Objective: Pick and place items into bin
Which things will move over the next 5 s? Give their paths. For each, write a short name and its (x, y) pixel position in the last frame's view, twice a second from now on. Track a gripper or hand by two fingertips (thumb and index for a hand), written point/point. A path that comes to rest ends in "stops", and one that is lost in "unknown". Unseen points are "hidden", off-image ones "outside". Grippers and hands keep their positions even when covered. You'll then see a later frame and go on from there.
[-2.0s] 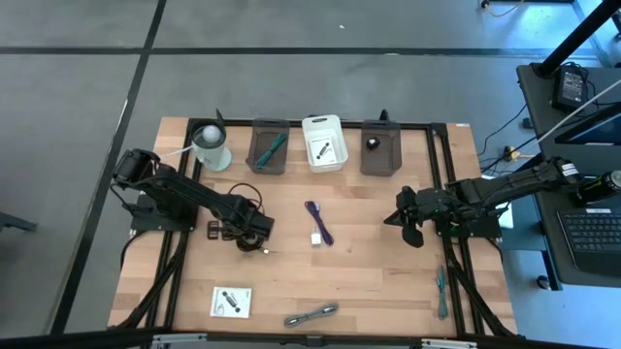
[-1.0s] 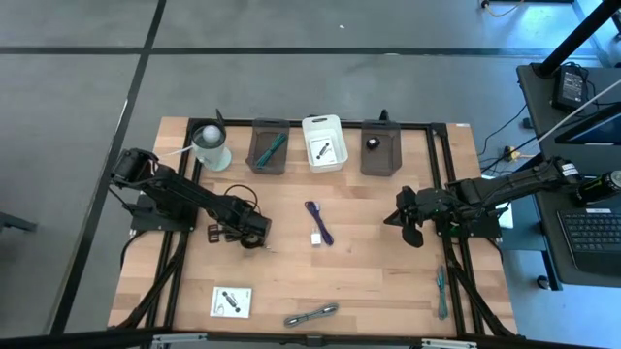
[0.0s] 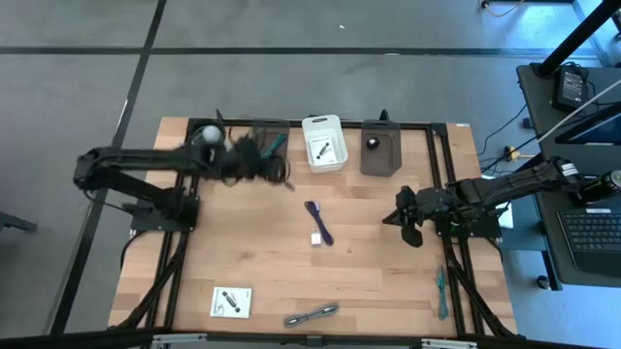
black coiled cable: (276, 171) (276, 160) (276, 150) (275, 142) (275, 144) (275, 145) (275, 146) hidden (275, 146) stops
human hand: outside outside outside outside outside outside outside outside (14, 261)/(19, 267) (32, 255)/(41, 261) (21, 276)/(26, 286)
robot's left gripper: (272, 164)/(274, 165) (270, 113)/(271, 114) (270, 126)/(271, 127) (270, 136)/(271, 138) (268, 134)/(272, 138) (269, 125)/(273, 130) (283, 118)/(284, 118) (315, 166)/(315, 166) (320, 214)/(320, 214) (297, 221)/(297, 221) (271, 224)/(271, 224)
robot's right gripper: (384, 223)/(384, 223) (378, 211)/(378, 211) stops

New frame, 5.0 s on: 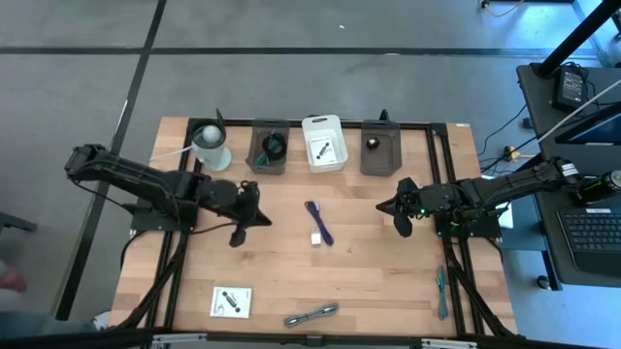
human hand: (21, 276)/(26, 286) (36, 259)/(43, 268) (28, 277)/(34, 285) outside outside (62, 308)/(67, 319) (77, 309)/(81, 320) (83, 305)/(86, 316) outside outside outside
robot's left gripper: (271, 224)/(271, 224) (251, 238)/(251, 239) (249, 245)/(252, 249) (244, 242)/(256, 257) (249, 251)/(256, 269) (253, 250)/(262, 264) (247, 243)/(262, 260) (247, 241)/(263, 257) (245, 252)/(261, 268) (241, 259)/(245, 284) (225, 277)/(224, 305)

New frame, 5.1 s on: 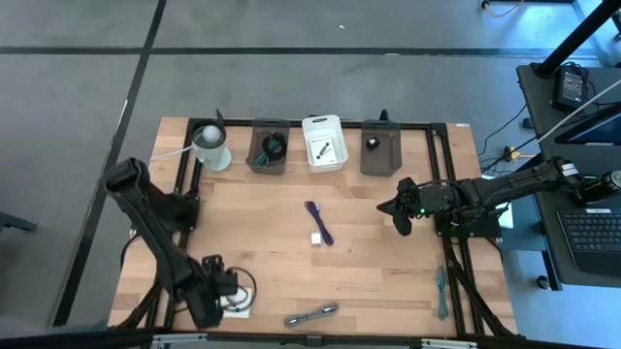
flat white product box: (231, 302) (231, 302) (231, 302) (231, 302) (233, 301) (243, 288) (260, 262) (268, 259) stops
robot's left gripper: (224, 283)/(222, 312) (229, 291)/(225, 319) (232, 288)/(229, 317) (231, 288)/(230, 316) (231, 288)/(230, 316) (239, 267)/(244, 293) (254, 248)/(263, 272) (270, 244)/(280, 267) (259, 243)/(268, 266) (239, 240)/(251, 260) (240, 236)/(249, 257)
robot's right gripper: (377, 208)/(377, 208) (377, 208)/(377, 208) (377, 208)/(377, 208) (377, 208)/(377, 208) (377, 208)/(377, 208) (377, 208)/(377, 208) (377, 208)/(377, 208) (376, 208)/(376, 208) (376, 210)/(376, 210) (371, 211)/(371, 211) (336, 233)/(336, 233)

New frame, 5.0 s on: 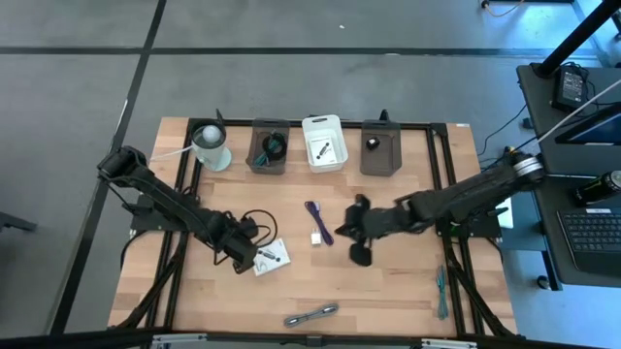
robot's left gripper: (240, 236)/(249, 257) (245, 243)/(249, 264) (240, 250)/(247, 267) (251, 246)/(259, 262) (255, 236)/(263, 252) (256, 240)/(264, 256) (260, 248)/(269, 263) (261, 251)/(270, 265) (261, 253)/(269, 266) (266, 247)/(274, 260) (266, 248)/(274, 262)
robot's right gripper: (336, 233)/(336, 233) (300, 257)/(300, 256) (299, 265)/(300, 259) (291, 271)/(293, 261) (291, 268)/(293, 258) (289, 267)/(290, 257) (284, 258)/(285, 257) (284, 258)/(284, 258) (285, 256)/(285, 256) stops

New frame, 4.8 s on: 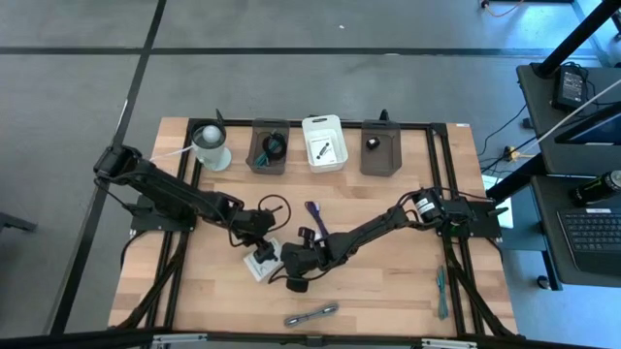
robot's left gripper: (267, 246)/(275, 259) (267, 249)/(275, 262) (280, 246)/(286, 259) (268, 246)/(277, 258) (250, 239)/(260, 253) (247, 237)/(258, 251) (240, 244)/(251, 258) (240, 249)/(248, 258) (244, 258)/(247, 262) (252, 261)/(253, 262) (254, 260)/(254, 260)

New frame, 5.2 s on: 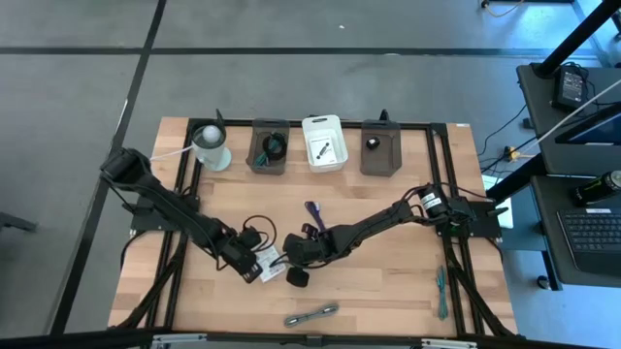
robot's right gripper: (288, 257)/(288, 257) (283, 252)/(283, 252) (273, 254)/(277, 249) (279, 264)/(284, 258) (297, 261)/(301, 256) (303, 269)/(311, 263) (290, 270)/(299, 265) (284, 274)/(294, 270) (280, 277)/(289, 274) (273, 274)/(281, 270) (276, 272)/(277, 271)

